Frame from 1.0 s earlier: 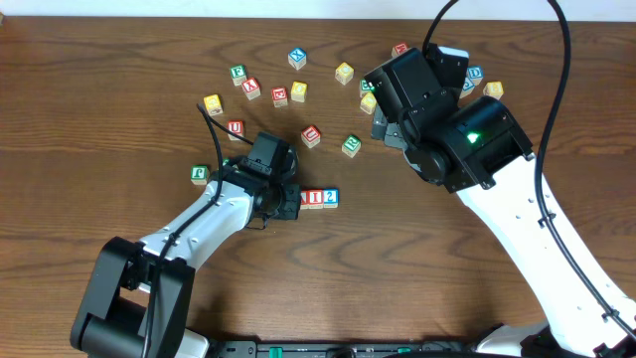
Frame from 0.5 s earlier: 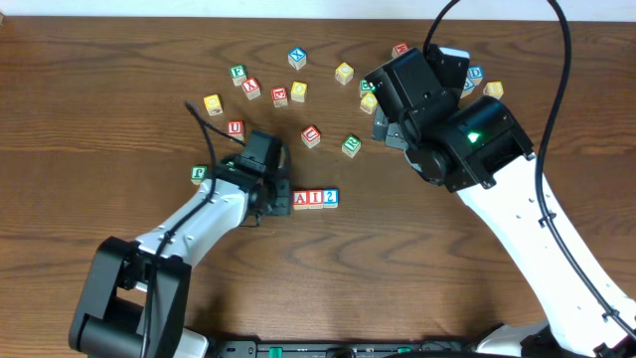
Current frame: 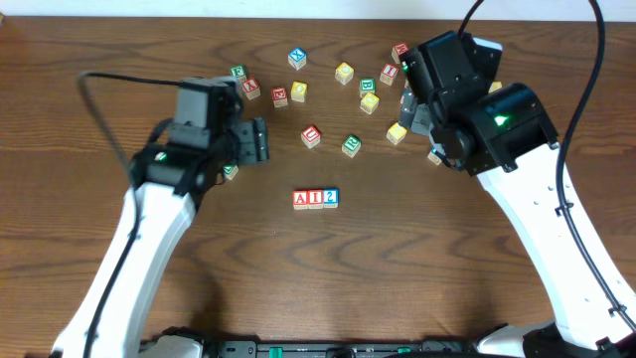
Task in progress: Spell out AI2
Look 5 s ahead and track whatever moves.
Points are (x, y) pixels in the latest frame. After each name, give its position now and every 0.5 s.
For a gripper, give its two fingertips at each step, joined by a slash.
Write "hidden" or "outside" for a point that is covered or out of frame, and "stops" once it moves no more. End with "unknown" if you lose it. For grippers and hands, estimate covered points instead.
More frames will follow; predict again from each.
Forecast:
robot's left gripper: (221, 132)/(265, 131) (200, 128)/(254, 127) (200, 130)/(254, 129) (200, 130)/(254, 129) (197, 143)/(251, 143) (174, 175)/(232, 175) (163, 181)/(220, 185) (152, 185)/(211, 190) (173, 191)/(226, 195) (182, 203)/(231, 205) (181, 203)/(231, 205)

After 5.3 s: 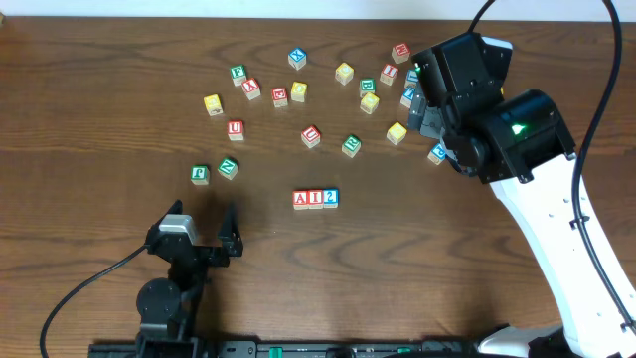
robot's right gripper: (431, 101)/(494, 115) (431, 100)/(494, 114) (396, 64)/(459, 63) (430, 154)/(491, 144) (444, 189)/(502, 174) (448, 209)/(503, 197) (452, 207)/(508, 198) stops

